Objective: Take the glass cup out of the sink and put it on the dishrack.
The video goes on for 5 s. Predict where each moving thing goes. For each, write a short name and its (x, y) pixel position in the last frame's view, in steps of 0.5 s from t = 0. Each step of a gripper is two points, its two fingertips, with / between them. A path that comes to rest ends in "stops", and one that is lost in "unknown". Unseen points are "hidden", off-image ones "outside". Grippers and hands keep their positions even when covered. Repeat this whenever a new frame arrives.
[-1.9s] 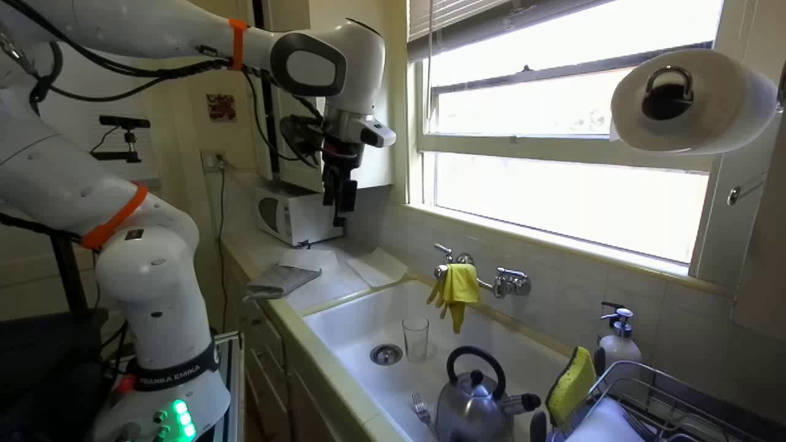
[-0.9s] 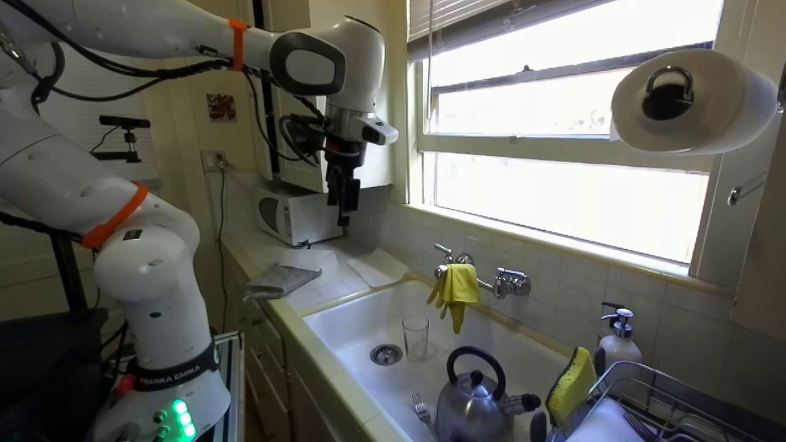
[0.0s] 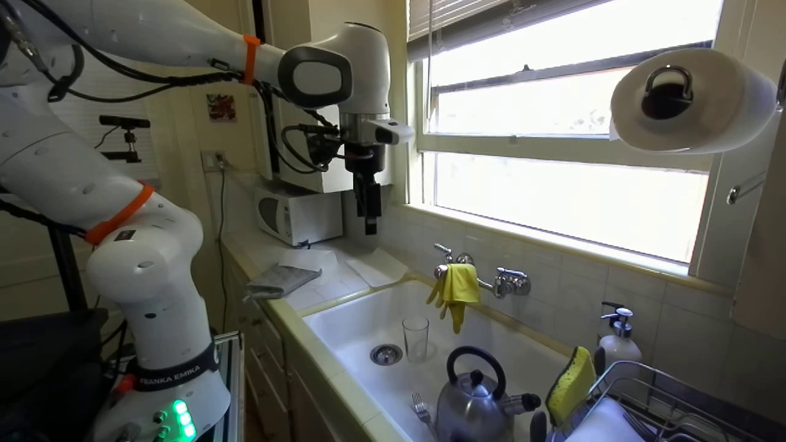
gripper: (371, 235)/(363, 218) (388, 251)/(384, 232) (376, 295)/(375, 278) (385, 295)/(383, 278) (397, 320)/(397, 300) (409, 333)/(406, 315) (413, 332)/(412, 313) (414, 340)/(413, 321) (420, 349)/(418, 332) (422, 345)/(421, 339) (414, 338)/(414, 336)

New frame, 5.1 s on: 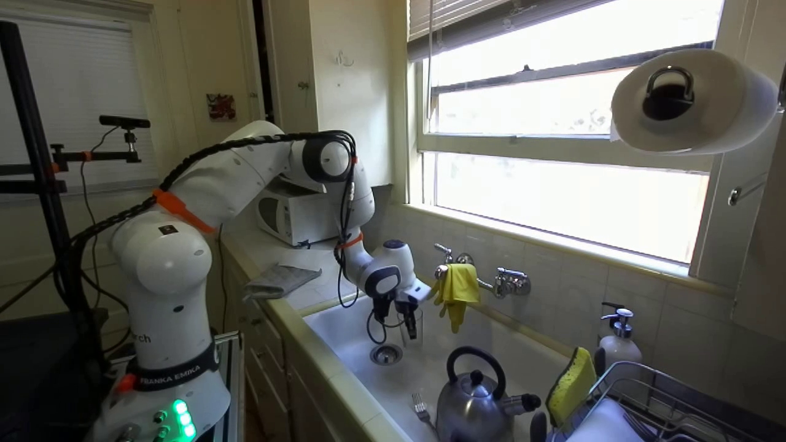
clear glass cup: (411, 327) (400, 308) (395, 302) (391, 307) (396, 313) (418, 319) (453, 322) (488, 324) (533, 303) (579, 287) (602, 311)
gripper: (413, 336)/(413, 335) (403, 316)/(403, 314) (396, 310)/(396, 308) (384, 319)/(385, 317) (385, 319)/(386, 317) (410, 337)/(412, 334) (437, 358)/(439, 356) (465, 351)/(467, 348) (515, 315)/(517, 311) (561, 302)/(563, 298) (573, 326)/(576, 322)

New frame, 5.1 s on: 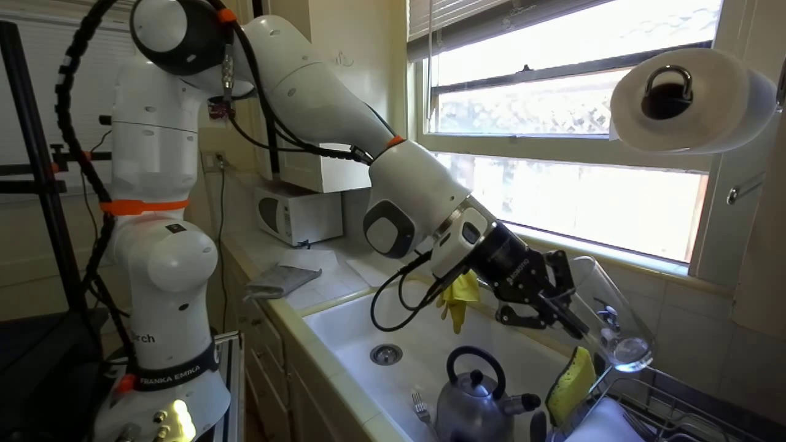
clear glass cup: (605, 314) (634, 349) (615, 351) (621, 352) (624, 371) (641, 402) (637, 428) (633, 428) (629, 424) stops
gripper: (578, 335)/(581, 331) (605, 367)/(610, 363) (585, 361)/(589, 358) (588, 359)/(593, 356) (590, 382)/(595, 380) (608, 403)/(613, 401) (601, 439)/(606, 438) outside (587, 432)/(636, 421) (580, 375)/(639, 352) (548, 366)/(599, 338)

